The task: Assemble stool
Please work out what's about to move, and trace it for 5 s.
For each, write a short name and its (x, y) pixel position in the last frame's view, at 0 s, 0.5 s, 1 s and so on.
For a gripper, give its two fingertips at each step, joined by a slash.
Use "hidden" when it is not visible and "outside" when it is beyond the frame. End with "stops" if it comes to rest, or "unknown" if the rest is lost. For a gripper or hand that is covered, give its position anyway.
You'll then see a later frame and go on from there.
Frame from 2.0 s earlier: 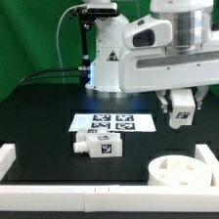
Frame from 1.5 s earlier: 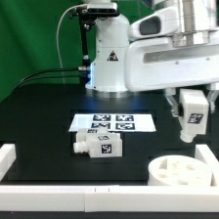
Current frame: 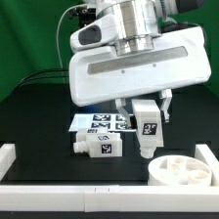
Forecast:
white stool leg: (148, 127) (169, 132) (190, 136) (199, 140) (200, 146) (200, 151) stops
gripper: (135, 128)/(156, 124) (158, 129)/(179, 124) (175, 128)/(196, 123) (189, 140)/(209, 136) (184, 146)/(205, 142) (188, 153)/(208, 149) (189, 154)/(209, 149) (180, 143)/outside (176, 129)/(217, 119) (181, 135)/(210, 123) (189, 139)/(202, 126)

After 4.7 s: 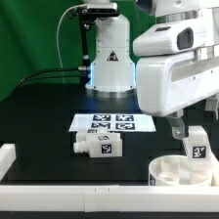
white stool leg: (198, 151) (198, 151) (198, 151) (197, 153) (201, 153) (201, 153) (200, 154) (203, 155) stops
gripper: (184, 136)/(209, 124) (198, 143)/(199, 130) (200, 150)/(196, 140) (193, 149)/(202, 143) (190, 149)/(208, 144) (188, 148)/(211, 147) (190, 147)/(210, 149) (200, 147)/(211, 151) (186, 139)/outside (184, 139)/outside (194, 139)/outside

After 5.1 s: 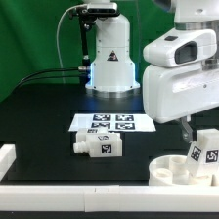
white stool leg: (204, 155) (204, 155) (204, 155) (204, 155) (205, 156) (205, 157) (202, 158) (199, 158) stops
gripper: (195, 140)/outside (203, 147)/(214, 130) (214, 156)/(199, 138) (210, 157)/(198, 143) (201, 155)/(207, 146) (196, 153)/(213, 148) (191, 151)/(213, 151) (192, 149)/(212, 153) (194, 149)/(212, 156) (175, 132)/(217, 132) (179, 138)/(215, 129)

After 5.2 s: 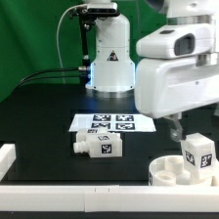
white stool leg: (198, 158) (198, 158) (198, 158) (197, 158) (196, 158) (198, 159) (200, 158) (201, 158) (203, 159) (205, 160) (205, 160)
gripper: (183, 139)/(215, 129) (196, 145)/(204, 131) (211, 151)/(197, 136) (207, 156)/(193, 145) (198, 154)/(199, 146) (194, 154)/(207, 148) (189, 152)/(211, 151) (192, 150)/(214, 154) (197, 149)/(213, 155) (211, 148)/(211, 156) (211, 143)/(214, 156)

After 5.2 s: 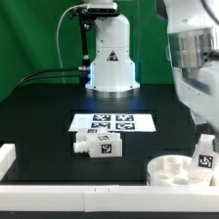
white stool leg: (205, 159) (205, 159) (205, 159) (205, 159) (205, 159) (205, 159) (197, 161) (188, 163) (172, 163) (162, 161) (158, 159)
gripper: (204, 137)/outside (198, 134)/outside (190, 141)/outside (195, 141)/outside (196, 147)/(207, 131) (204, 155)/(206, 143) (190, 152)/(204, 146) (182, 150)/(203, 148) (163, 151)/(185, 156) (162, 147)/(176, 157) (159, 142)/(163, 153)

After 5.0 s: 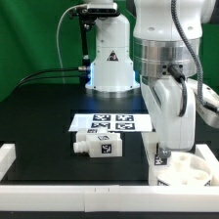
white stool leg: (100, 146) (100, 146) (100, 146) (100, 146) (100, 146) (100, 146) (100, 146) (80, 166) (73, 170) stops
gripper: (159, 142)/(163, 153) (144, 118)/(154, 134) (141, 113)/(150, 128) (129, 114)/(135, 129) (124, 123)/(131, 137) (119, 131)/(125, 146) (117, 138)/(123, 152) (120, 144)/(121, 146) (120, 145)/(120, 145) (106, 127)/(111, 135) (102, 127)/(110, 141)

